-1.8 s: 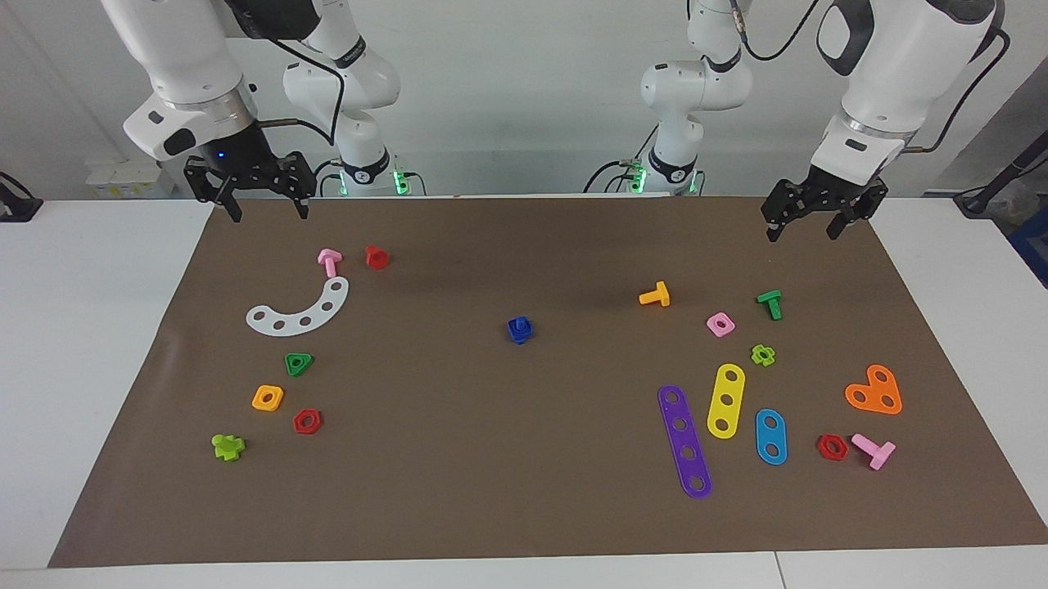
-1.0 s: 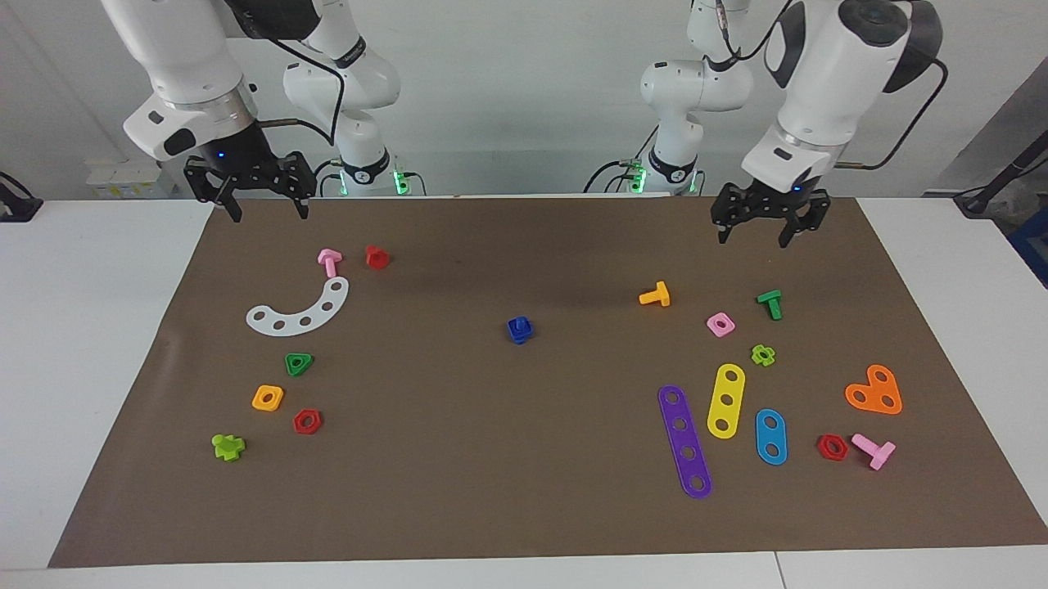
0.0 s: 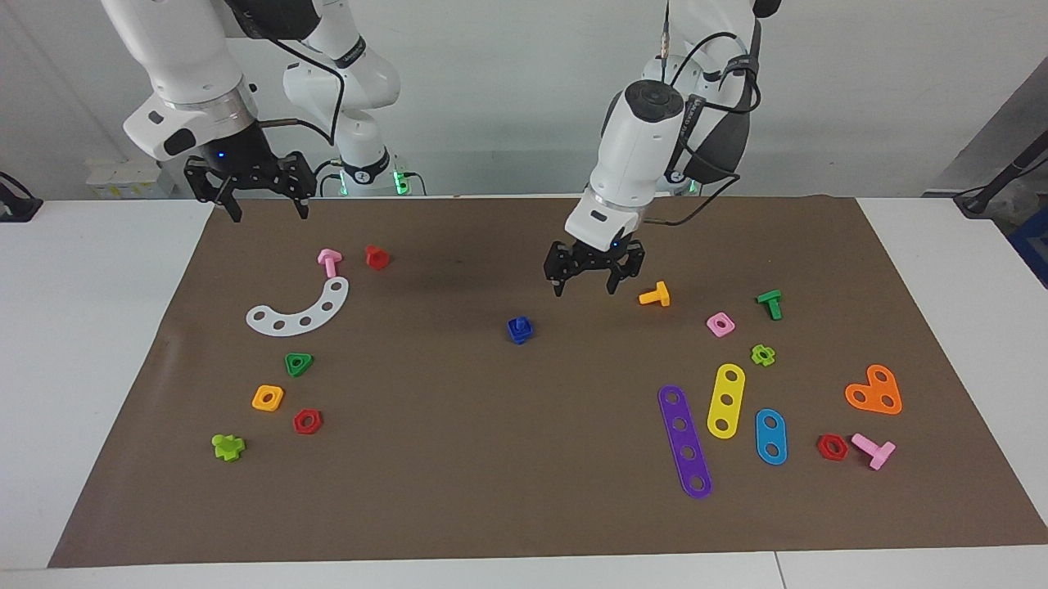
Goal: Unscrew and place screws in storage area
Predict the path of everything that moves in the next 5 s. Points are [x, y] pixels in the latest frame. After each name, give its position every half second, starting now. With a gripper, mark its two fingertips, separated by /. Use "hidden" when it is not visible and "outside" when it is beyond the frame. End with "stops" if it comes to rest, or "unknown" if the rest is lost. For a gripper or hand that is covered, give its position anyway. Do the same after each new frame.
blue square nut: [519, 327] [519, 327] [519, 327] [519, 327] [519, 327] [519, 325] [519, 325] [528, 325] [590, 338] [652, 353] [648, 351]
robot's left gripper: [547, 299]/[595, 297] [504, 318]/[544, 317] [504, 324]/[539, 323] [501, 324]/[533, 324] [505, 324]/[531, 324] [507, 324]/[528, 324] [506, 324]/[528, 324] [527, 321]/[551, 319] [621, 350]/[646, 348] [640, 347]/[663, 348] [631, 338]/[675, 341]
robot's right gripper: [240, 217]/[302, 215] [240, 217]/[302, 215] [243, 217]/[306, 214] [243, 217]/[305, 214] [241, 217]/[304, 215] [241, 217]/[304, 215] [239, 217]/[301, 215] [282, 227]/[343, 226] [366, 261]/[421, 259] [462, 301]/[508, 300] [503, 325]/[536, 322]

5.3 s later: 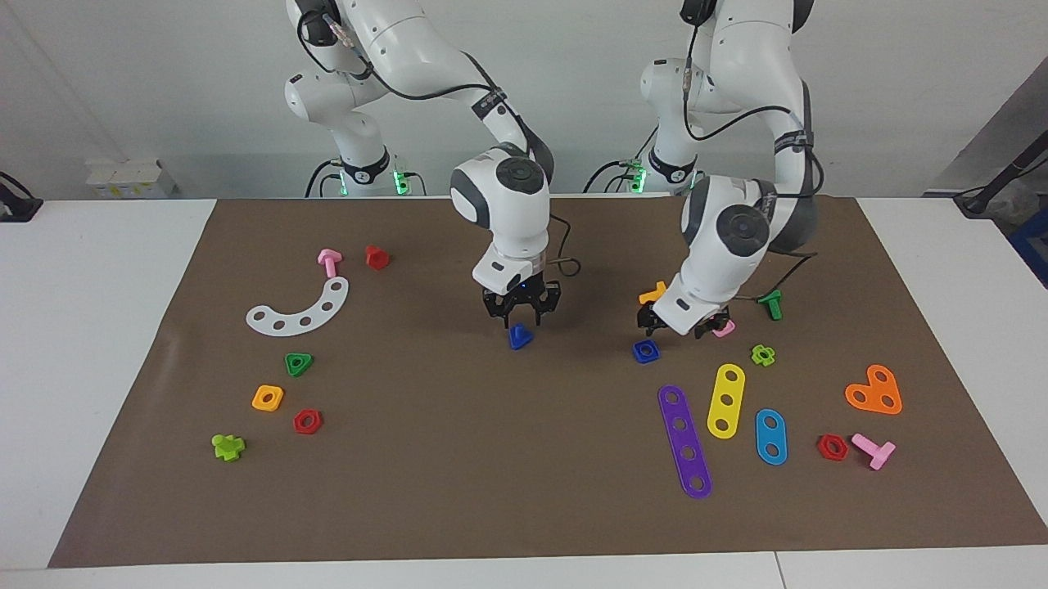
blue triangle-head screw: [519, 335] [519, 335] [488, 340] [388, 329] [346, 339] [339, 352] stops
robot's left gripper: [686, 313]/[732, 315] [755, 267]/[802, 265] [794, 226]/[845, 222] [798, 227]/[851, 223] [800, 218]/[853, 215] [810, 214]/[866, 210] [792, 214]/[847, 212] [788, 224]/[843, 222] stops
robot's right gripper: [510, 327]/[536, 324] [515, 328]/[524, 328] [451, 324]/[460, 324] [369, 316]/[379, 314] [332, 333]/[341, 331] [322, 341]/[347, 337] [274, 297]/[329, 295] [253, 243]/[313, 244] [230, 210]/[294, 212] stops

